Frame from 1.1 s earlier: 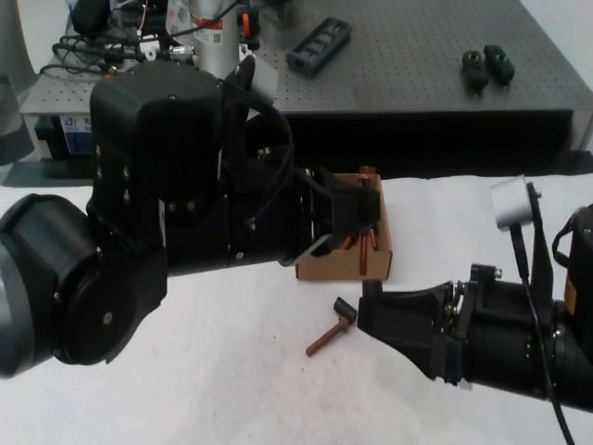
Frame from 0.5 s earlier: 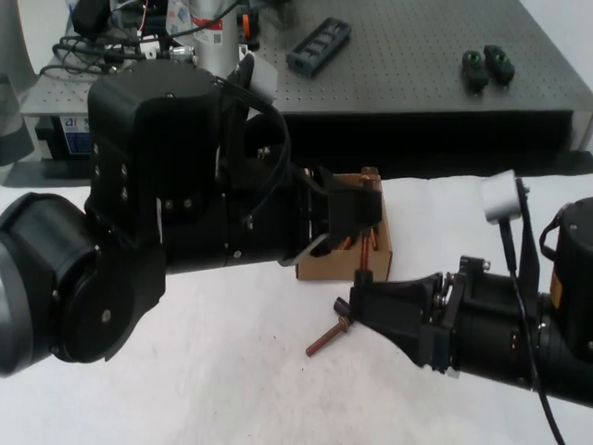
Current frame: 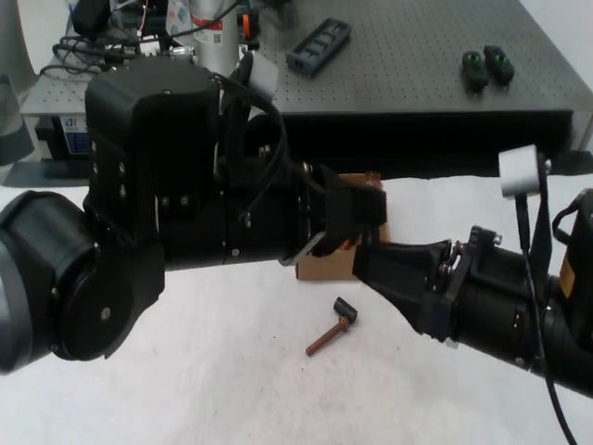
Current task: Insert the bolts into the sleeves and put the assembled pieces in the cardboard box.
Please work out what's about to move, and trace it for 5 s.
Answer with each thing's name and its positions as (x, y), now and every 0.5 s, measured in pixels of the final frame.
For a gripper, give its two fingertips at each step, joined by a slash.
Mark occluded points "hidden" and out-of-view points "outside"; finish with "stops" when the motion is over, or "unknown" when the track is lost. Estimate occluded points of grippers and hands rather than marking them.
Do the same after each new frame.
copper bolt: (370, 224) (388, 195) (365, 206) hidden hidden hidden hidden hidden hidden hidden hidden
black sleeve: (369, 243) (388, 188) (365, 199) hidden hidden hidden hidden hidden hidden hidden hidden
copper bolt: (329, 337) (329, 337) (329, 337) (308, 332) (273, 324) (237, 316) (196, 311) (171, 291) (229, 202) (293, 115) (311, 136)
black sleeve: (346, 310) (346, 310) (346, 310) (346, 310) (346, 310) (346, 310) (346, 310) (346, 305) (343, 292) (317, 301) (306, 205)
left gripper: (385, 208)/(381, 201) (315, 262)/(352, 241) (299, 313)/(328, 297) (292, 322)/(320, 314) (265, 318)/(297, 313) (239, 313)/(275, 311) (198, 311)/(241, 311) (170, 290)/(214, 290) (235, 189)/(246, 184) (303, 96)/(298, 88) (323, 113)/(318, 106)
right gripper: (356, 262)/(360, 254) (379, 192)/(383, 183) (355, 205)/(372, 204) (347, 240)/(371, 242) (351, 255)/(375, 253) (356, 270)/(380, 265) (339, 296)/(368, 292) (320, 315)/(351, 315) (335, 295)/(347, 296) (310, 308)/(311, 296) (296, 215)/(299, 206)

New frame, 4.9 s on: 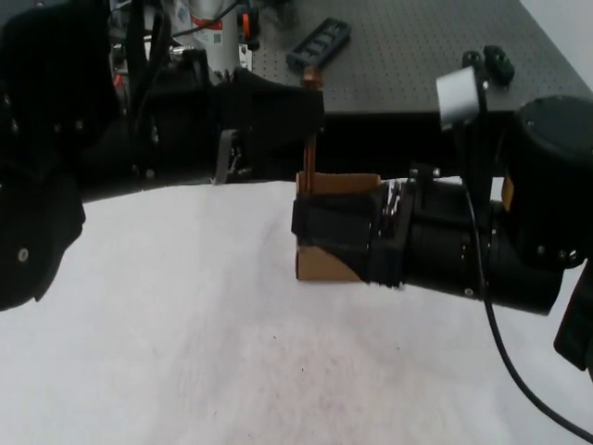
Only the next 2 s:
copper bolt: (310, 129) (314, 163) (317, 190) (318, 207) (319, 224)
black sleeve: (305, 210) (312, 184) (317, 176) (318, 195) (319, 214)
left gripper: (322, 111)/(317, 103) (331, 118)/(320, 117) (309, 172)/(295, 167) (237, 295)/(226, 272) (165, 418)/(157, 378)
right gripper: (295, 222)/(297, 212) (301, 190)/(304, 180) (305, 174)/(311, 169) (307, 184)/(318, 188) (308, 194)/(325, 207)

